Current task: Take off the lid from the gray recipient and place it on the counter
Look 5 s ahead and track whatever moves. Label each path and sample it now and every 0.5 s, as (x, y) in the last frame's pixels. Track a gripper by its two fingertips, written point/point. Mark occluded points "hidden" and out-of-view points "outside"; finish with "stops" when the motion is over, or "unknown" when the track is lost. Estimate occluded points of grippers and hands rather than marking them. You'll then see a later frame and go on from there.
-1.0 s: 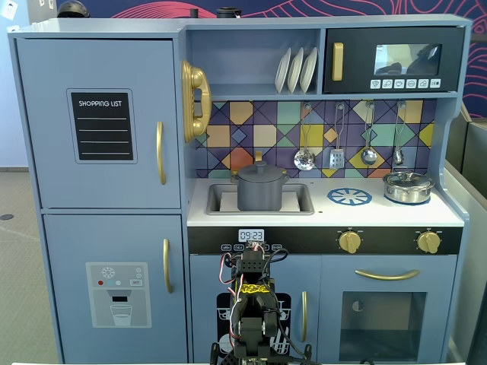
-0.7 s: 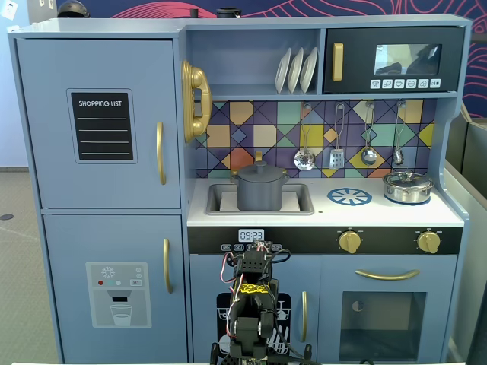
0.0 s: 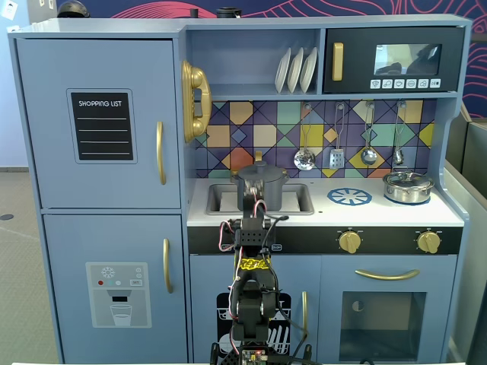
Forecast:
gray pot lid: (260, 172) (260, 172) (260, 172) (260, 172) (260, 171) (267, 169) (298, 165) (322, 171) (335, 191) (340, 210) (338, 208)
black robot gripper: (250, 208)/(255, 208) (247, 176)/(256, 176) (248, 167)/(266, 167) (252, 167)/(267, 167) (255, 166)/(267, 166) (262, 162)/(270, 162) (291, 158)/(300, 159) (315, 163)/(323, 165) (329, 184)/(337, 185) (335, 202)/(343, 203) (334, 201)/(349, 202)

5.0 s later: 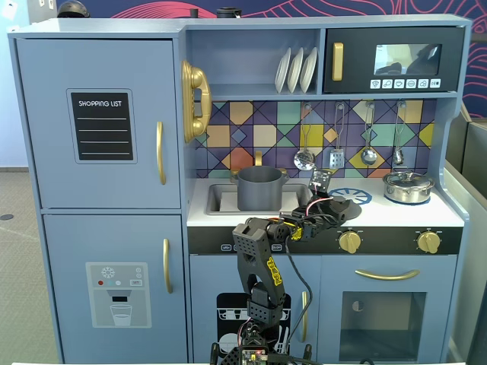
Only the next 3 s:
black robot gripper: (334, 201)/(349, 202) (336, 194)/(355, 195) (281, 190)/(292, 192) (268, 221)/(277, 221) (255, 251)/(261, 251) (250, 263)/(255, 263) (250, 263)/(255, 263)

